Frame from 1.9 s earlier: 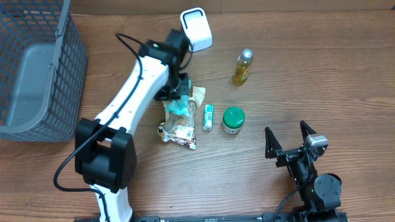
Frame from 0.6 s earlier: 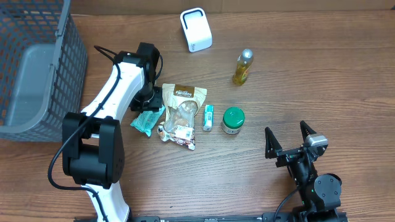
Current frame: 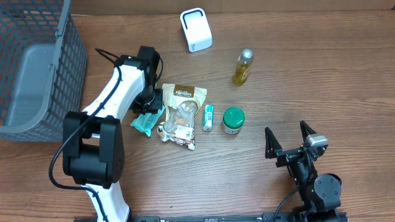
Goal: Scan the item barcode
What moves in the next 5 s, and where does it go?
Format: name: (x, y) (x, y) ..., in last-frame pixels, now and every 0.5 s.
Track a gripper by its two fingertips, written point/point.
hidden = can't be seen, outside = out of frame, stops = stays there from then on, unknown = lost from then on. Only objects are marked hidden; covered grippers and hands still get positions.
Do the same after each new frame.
robot's left gripper: (146, 113)/(153, 113) (145, 120)/(155, 120) (142, 106)/(153, 106) (145, 101)/(153, 101) (148, 112)/(156, 111) (144, 113)/(160, 112) (139, 117)/(152, 117) (137, 131)/(151, 130) (137, 131)/(153, 131) (137, 132)/(152, 131) (135, 131)/(149, 130)

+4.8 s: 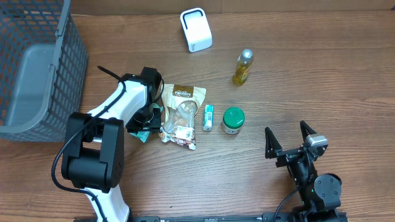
teal packet: (145, 122) (140, 119) (136, 116) (136, 114) hidden hidden hidden (133, 113) (133, 113) hidden hidden
robot's left gripper: (137, 132)/(151, 132) (131, 127)/(146, 126) (123, 116)/(142, 114) (143, 106)/(161, 103) (164, 115)/(180, 113) (171, 117)/(186, 116) (171, 117)/(186, 115) (171, 121)/(183, 120) (176, 119)/(180, 119) (168, 109)/(179, 108) (164, 107)/(182, 107)

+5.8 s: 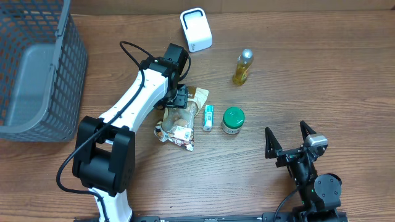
beige and clear snack pouch: (181, 117) (176, 114) (171, 112) stops
robot's left gripper: (160, 103)/(180, 104) (163, 109)/(178, 110) (163, 109)/(168, 109) (155, 97)/(168, 94) (124, 83)/(153, 76) (109, 87)/(138, 78) stops

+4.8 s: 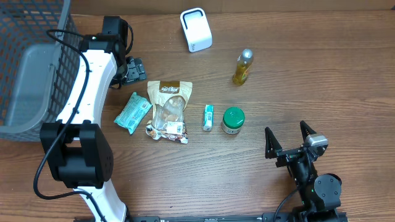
robot's right gripper: (268, 128)/(299, 122) (268, 128)/(299, 122) (268, 128)/(299, 122) (270, 129)/(301, 123) (278, 117)/(312, 113) (263, 100)/(295, 103) (244, 100)/(272, 106) (240, 99)/(263, 109) (231, 108)/(257, 119) (221, 115)/(248, 125) (227, 118)/(245, 125)

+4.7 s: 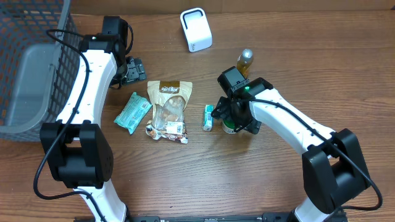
green-lidded jar: (233, 120) (236, 121) (248, 115) (250, 114) (252, 114) stops
robot's right gripper: (222, 117)/(248, 126) (231, 117)/(247, 123) (241, 112)/(258, 117) (245, 110)/(265, 117) (244, 113)/(272, 122) (223, 103)/(253, 110) (205, 105)/(234, 110) (204, 104)/(234, 109) stops

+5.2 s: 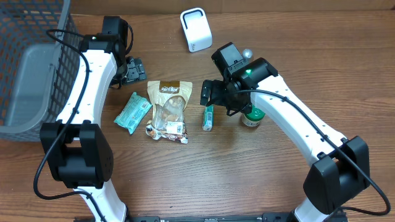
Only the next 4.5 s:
robot's right gripper: (205, 102)/(234, 106) (205, 102)/(234, 106) (205, 105)/(234, 110) (205, 107)/(233, 111) (207, 107)/(235, 111) (205, 109)/(233, 112) (200, 110)/(228, 113) (209, 110)/(218, 111) (213, 110)/(213, 110) (213, 109)/(213, 109)

